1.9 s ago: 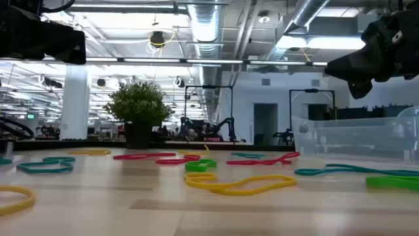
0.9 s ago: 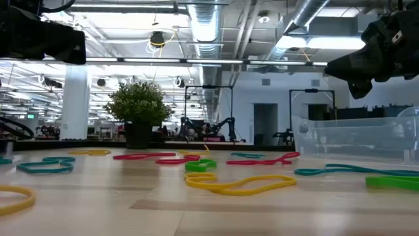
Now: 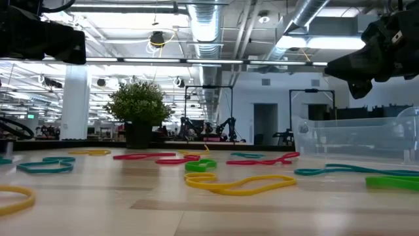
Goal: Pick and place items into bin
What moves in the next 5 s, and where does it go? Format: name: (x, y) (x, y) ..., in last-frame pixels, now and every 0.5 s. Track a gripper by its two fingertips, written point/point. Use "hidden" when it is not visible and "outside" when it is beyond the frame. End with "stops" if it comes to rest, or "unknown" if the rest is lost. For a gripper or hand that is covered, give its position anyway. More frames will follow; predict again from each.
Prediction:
robot's left gripper: (83, 36)/(74, 33) (83, 36)/(74, 33) (83, 36)/(74, 33) (83, 36)/(74, 33) (83, 36)/(74, 33) (83, 36)/(74, 33) (83, 36)/(74, 33) (83, 36)/(74, 33) (83, 36)/(74, 33) (81, 17)/(72, 9) (90, 7)/outside
robot's right gripper: (327, 68)/(325, 72) (328, 68)/(325, 72) (328, 68)/(325, 72) (328, 68)/(325, 72) (328, 68)/(325, 72) (328, 68)/(325, 72) (327, 68)/(325, 72) (328, 68)/(325, 72) (327, 67)/(325, 71) (327, 42)/(324, 47) (325, 41)/(323, 46)

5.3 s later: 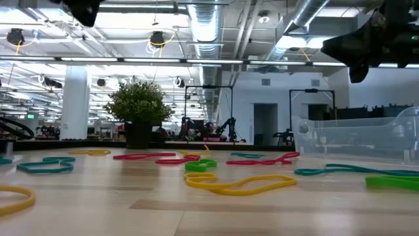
red rubber band: (263, 159) (263, 159) (263, 159) (262, 159) (261, 159) (268, 148) (310, 108) (343, 127) (333, 148) (334, 151) (335, 154)
clear plastic bin: (361, 138) (361, 138) (361, 138) (359, 138) (355, 137) stops
robot's left gripper: outside (152, 16)/(151, 11) (165, 22)/(165, 17) (161, 46)/(161, 43) (159, 57)/(159, 54) (158, 58)/(158, 55) (155, 61)/(155, 58) stops
robot's right gripper: (322, 46)/(320, 50) (324, 28)/(320, 32) (315, 76)/(308, 79) (295, 131)/(288, 131) (288, 164)/(281, 161) (289, 147)/(288, 147) (317, 78)/(317, 78) (342, 110)/(342, 110) (348, 139)/(345, 137) (350, 97)/(347, 96) outside

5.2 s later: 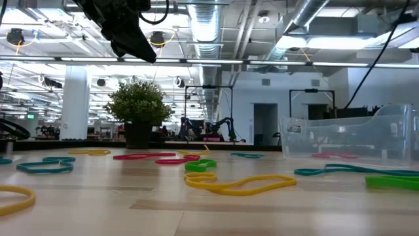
red rubber band: hidden hidden hidden hidden hidden hidden hidden (345, 55) (334, 91) (322, 127) (319, 151)
robot's right gripper: outside outside outside outside outside outside (408, 51)/(408, 51) (333, 38)/(333, 38) (325, 106)/(325, 106) (318, 132)/(318, 132) (320, 136)/(317, 133)

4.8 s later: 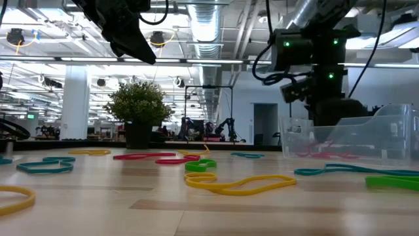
red rubber band: (315, 148) (325, 154) stops
red rubber band: (144, 156) (144, 156) (144, 156) (144, 156) (144, 156) (144, 156) (158, 144) (191, 114) (194, 110) (198, 106) (200, 106)
robot's left gripper: (156, 62)/(156, 60) (158, 60)/(159, 58) (153, 74)/(156, 72) (155, 136)/(158, 136) (166, 137)/(170, 137) (164, 155)/(167, 156) (166, 157)/(166, 157) (206, 74)/(206, 74) (201, 76)/(201, 76) (203, 73)/(203, 73) (197, 76)/(197, 76)
robot's right gripper: (321, 142)/(320, 140) (310, 114)/(307, 112) (337, 75)/(331, 77) (300, 21)/(299, 22) (295, 43)/(294, 44) (289, 67)/(288, 67) (286, 68)/(284, 68) (263, 68)/(262, 69) (223, 86)/(222, 80) (199, 86)/(201, 80) (198, 91)/(198, 90)

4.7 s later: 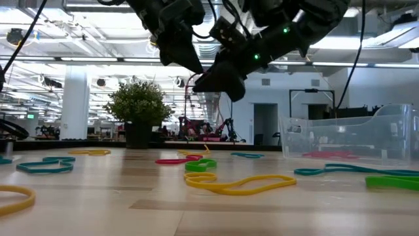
red rubber band: (202, 105) (199, 107) (245, 109) (298, 103) (328, 106) (322, 130) (318, 152) stops
robot's left gripper: (202, 73)/(202, 73) (197, 76)/(197, 76) (188, 82)/(190, 82) (188, 82)/(190, 81) (188, 81)/(191, 81) (188, 81)/(191, 81) (188, 81)/(191, 81) (187, 85)/(189, 85) (188, 115)/(189, 112) (189, 150)/(190, 151) (184, 155)/(185, 156)
robot's right gripper: (194, 88)/(196, 83) (203, 91)/(203, 91) (240, 86)/(240, 86) (313, 72)/(313, 72) (326, 87)/(326, 87) (315, 125)/(314, 124) (306, 124)/(300, 119) (302, 75)/(300, 73) (304, 48)/(299, 51) (305, 85)/(300, 87) (305, 104)/(300, 105)

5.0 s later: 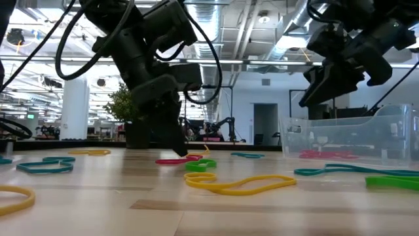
red rubber band: (179, 159) (181, 158) (199, 143) (237, 110) (244, 109) (242, 113) (269, 107) (305, 97) (317, 108) (315, 131) (312, 154)
robot's left gripper: (184, 155)/(185, 156) (182, 170)/(182, 172) (219, 114)/(219, 114) (242, 68)/(242, 68) (239, 70)/(239, 70) (229, 78)/(229, 78) (225, 80)/(226, 80) (220, 82)/(222, 83) (221, 83)/(223, 84) (221, 83)/(223, 84) (202, 89)/(205, 91)
robot's right gripper: (305, 104)/(300, 105) (298, 96)/(293, 97) (292, 85)/(287, 86) (262, 62)/(258, 64) (231, 84)/(229, 84) (236, 99)/(236, 99) (250, 87)/(250, 86) (297, 58)/(297, 58) (311, 82)/(311, 82) (309, 104)/(310, 102) (300, 81)/(301, 80)

